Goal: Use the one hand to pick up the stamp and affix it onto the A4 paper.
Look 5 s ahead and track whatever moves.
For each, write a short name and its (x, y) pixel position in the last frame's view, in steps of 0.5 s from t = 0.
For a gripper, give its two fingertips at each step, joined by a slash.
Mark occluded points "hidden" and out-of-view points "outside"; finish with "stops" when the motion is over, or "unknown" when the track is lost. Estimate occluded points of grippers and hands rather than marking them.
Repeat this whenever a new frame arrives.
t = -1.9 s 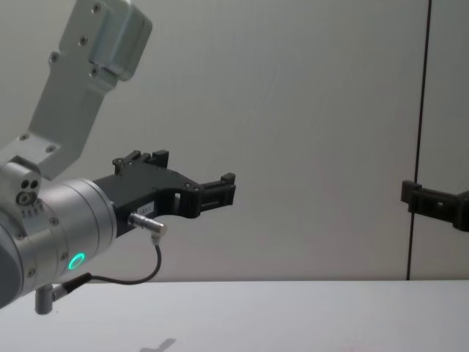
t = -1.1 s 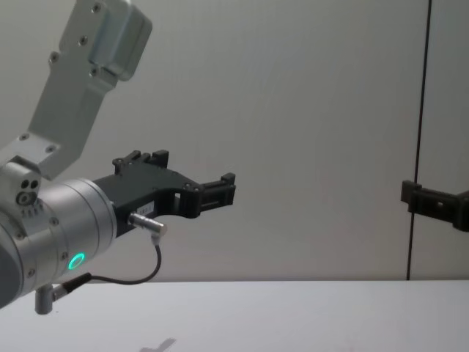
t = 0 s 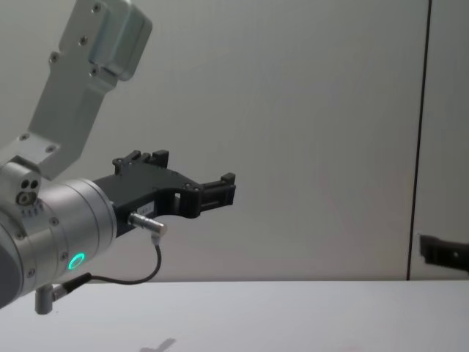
right gripper: (424, 245)/(468, 226) (462, 296)/(468, 277) outside outside outside outside outside outside outside outside (392, 348)/(419, 340)

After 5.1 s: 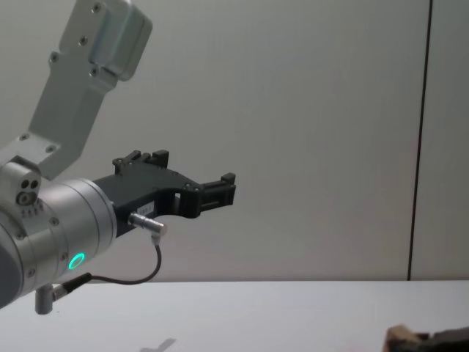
wooden stamp: (402, 348) hidden hidden hidden hidden hidden hidden (366, 340) (414, 331) (462, 326) hidden
right gripper: (392, 348)/(419, 340) outside outside outside outside outside outside (354, 340)/(380, 331) (403, 329)/(427, 319) (454, 324)/(468, 315) outside

